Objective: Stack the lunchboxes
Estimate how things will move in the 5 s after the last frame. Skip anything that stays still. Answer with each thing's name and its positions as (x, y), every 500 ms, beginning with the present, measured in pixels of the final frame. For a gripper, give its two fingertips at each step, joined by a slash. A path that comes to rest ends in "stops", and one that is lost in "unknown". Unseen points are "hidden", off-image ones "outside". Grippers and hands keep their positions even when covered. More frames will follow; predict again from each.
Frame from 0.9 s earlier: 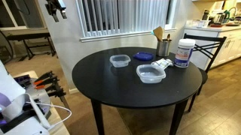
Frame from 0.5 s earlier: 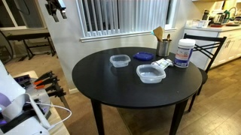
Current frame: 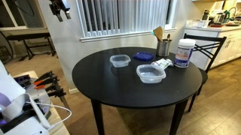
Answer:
gripper: (70, 19)/(63, 21) (86, 24)/(78, 24) (93, 32)/(86, 30) (97, 40)/(90, 38) (98, 41)/(91, 38) (98, 41)/(91, 38) (107, 49)/(99, 47) (113, 55)/(106, 53) (117, 58)/(111, 56) (117, 62)/(113, 60) (116, 59)/(115, 58)

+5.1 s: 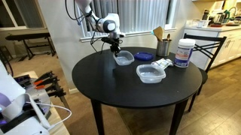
clear plastic lunchbox: (124, 58) (126, 54) (129, 57) (132, 60) (138, 57) (147, 53) (151, 53) (151, 59) (151, 64) (154, 69) (158, 73)
clear plastic lunchbox: (151, 74) (151, 74) (153, 74) (155, 75) (155, 75) (155, 75) (155, 75) (155, 75) (155, 75) (155, 76) (157, 79)
gripper: (116, 57)/(116, 57) (117, 54)/(117, 54) (120, 61)/(120, 61) (123, 61)/(123, 61) (127, 56)/(127, 56) (136, 53)/(136, 53) (140, 50)/(139, 50) (137, 62)/(137, 62) (139, 65)/(139, 65) (142, 68)/(142, 68) (145, 70)/(144, 70)

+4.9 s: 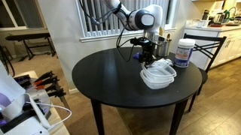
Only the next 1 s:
clear plastic lunchbox: (159, 73) (158, 75) (157, 78)
gripper: (145, 70)/(145, 70) (146, 70)/(141, 67) (144, 58)/(134, 55)

